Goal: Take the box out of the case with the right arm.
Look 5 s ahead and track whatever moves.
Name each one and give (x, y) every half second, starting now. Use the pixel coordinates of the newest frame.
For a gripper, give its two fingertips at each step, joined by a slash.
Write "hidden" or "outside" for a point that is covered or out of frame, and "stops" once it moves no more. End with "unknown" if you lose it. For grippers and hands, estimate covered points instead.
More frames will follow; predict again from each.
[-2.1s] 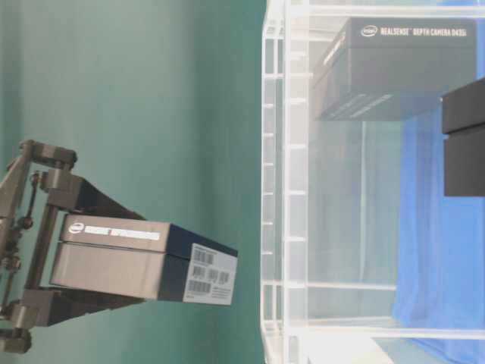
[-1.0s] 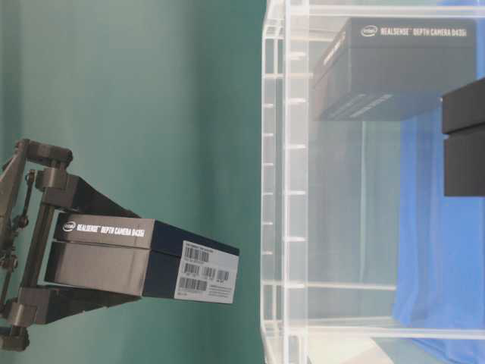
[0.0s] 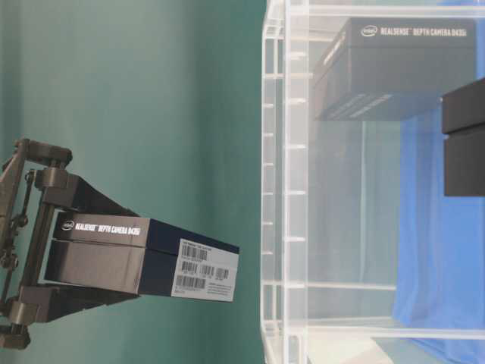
black RealSense camera box: (141, 257) (134, 260) (122, 264) (95, 275) (80, 283) (136, 333) (355, 362) (408, 350) (460, 337) (472, 335) (472, 337)
robot's right gripper: (123, 294)/(140, 229) (120, 296)/(137, 231) (96, 308)/(116, 232) (32, 330)/(66, 222) outside/(36, 208) outside/(124, 237) outside/(302, 281) outside/(474, 284) outside outside outside

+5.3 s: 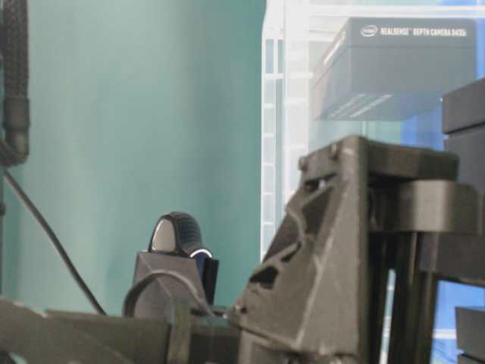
robot's right gripper: outside outside/(358, 261) outside/(302, 251) (258, 209)/(266, 55) outside outside outside outside outside outside outside

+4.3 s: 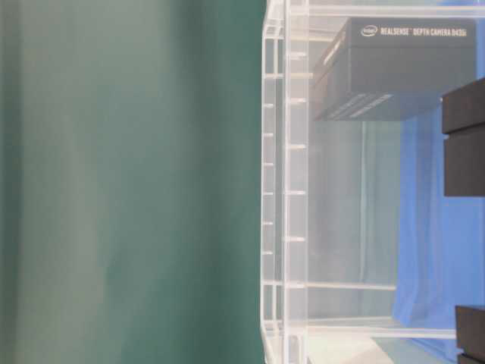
robot's right gripper: outside outside (206, 21)/outside (216, 118)/(231, 36) (217, 124)/(232, 42) (217, 124)/(232, 42) (217, 124)/(232, 42) (217, 124)/(232, 42) (217, 124)/(232, 42) (247, 112)/(256, 29) (316, 121)/(321, 41)

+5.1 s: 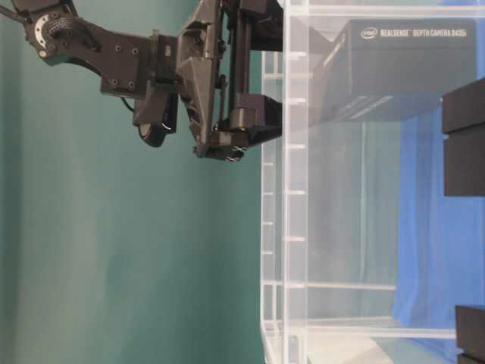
black RealSense camera box: (393, 72) (393, 74) (391, 73) (390, 73) (331, 70) (231, 66) (166, 61) (144, 59) stops
robot's right gripper: (324, 123)/(328, 42) (335, 124)/(341, 42) (337, 113)/(342, 51) (335, 115)/(341, 53) (306, 120)/(311, 58) (191, 110)/(197, 49) (116, 108)/(123, 46) (104, 103)/(110, 40) stops

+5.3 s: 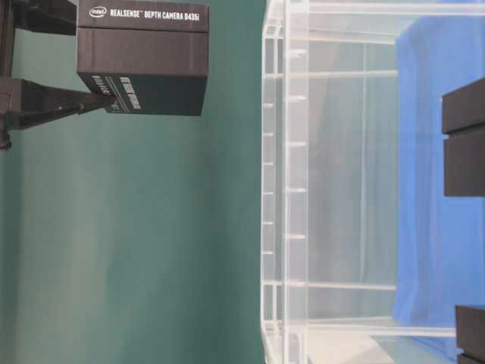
black RealSense camera box: (143, 58) (136, 48) (129, 37) (190, 26) (274, 14) (357, 3) hidden (451, 0) (458, 0) (468, 0) (473, 0)
robot's right gripper: (103, 103)/(109, 39) (103, 103)/(109, 40) (89, 96)/(97, 27) (38, 37)/outside outside outside outside outside outside outside outside

